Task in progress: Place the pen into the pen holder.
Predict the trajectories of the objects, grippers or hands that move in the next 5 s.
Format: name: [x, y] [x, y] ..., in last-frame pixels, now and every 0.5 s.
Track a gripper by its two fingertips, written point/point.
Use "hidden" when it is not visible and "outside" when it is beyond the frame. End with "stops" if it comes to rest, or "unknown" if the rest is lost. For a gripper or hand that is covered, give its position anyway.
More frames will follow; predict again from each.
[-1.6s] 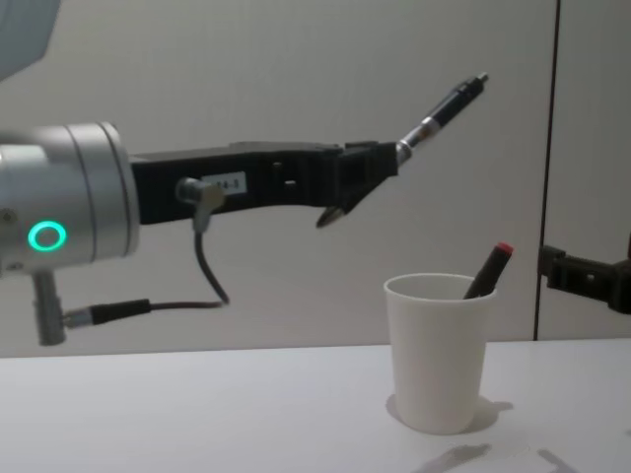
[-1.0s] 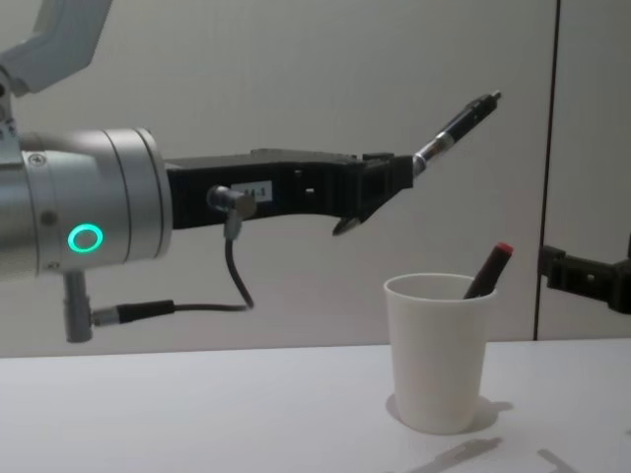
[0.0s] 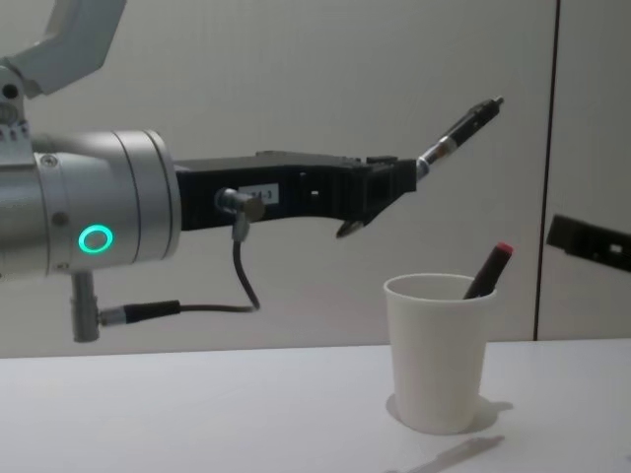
right gripper: [555, 231]/[629, 247] [559, 184]/[621, 228] [564, 137]/[611, 208] [568, 90]/[601, 188] [537, 84]/[570, 185] [508, 82]/[542, 184] [490, 89]/[524, 186] [469, 87]/[503, 183] [448, 85]/[481, 180] [431, 83]/[464, 178] [428, 81]/[461, 178]

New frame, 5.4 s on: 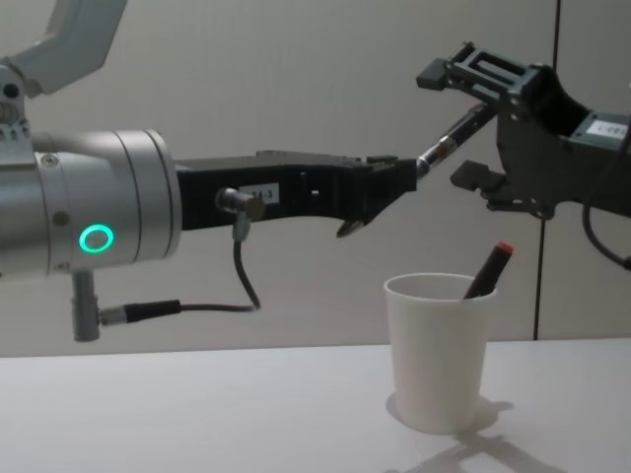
black and silver pen: [421, 168] [421, 168] [421, 168] [418, 164] [415, 162] [415, 162] [426, 161] [466, 152] [503, 142] [503, 142] [484, 196]
left gripper: [410, 175]/[396, 169] [410, 175]/[396, 169] [410, 175]/[396, 169] [411, 175]/[396, 169] [417, 176]/[392, 168] [444, 179]/[369, 165] [454, 182]/[357, 164] stops
right gripper: [425, 79]/[459, 177] [424, 81]/[455, 164] [427, 92]/[450, 147] [432, 100]/[448, 138] [436, 107]/[447, 130] [436, 107]/[447, 130] [447, 106]/[456, 128] [477, 97]/[491, 112] [503, 88]/[521, 97] [493, 93]/[512, 96] [475, 124]/[496, 124]

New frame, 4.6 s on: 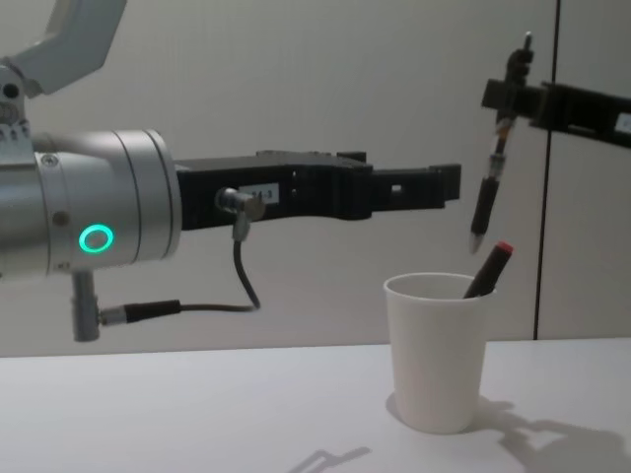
black and silver pen: [502, 143] [479, 209] [456, 276] [434, 342] [429, 345] stops
left gripper: [454, 182]/[357, 164] [454, 182]/[357, 164] [454, 182]/[357, 164] [454, 182]/[357, 164] [454, 182]/[357, 164] [454, 182]/[357, 164] [439, 191]/[344, 169] [384, 216]/[290, 189] [329, 240]/[236, 208] [321, 242]/[227, 209] [314, 243]/[220, 210]
right gripper: [490, 95]/[509, 97] [471, 131]/[493, 130] [453, 168]/[478, 164] [434, 204]/[462, 198] [403, 206]/[466, 199] [420, 167]/[485, 163] [437, 158]/[507, 155] [480, 202]/[559, 195] [523, 245]/[611, 235] [536, 254]/[622, 243] [547, 261]/[629, 249]

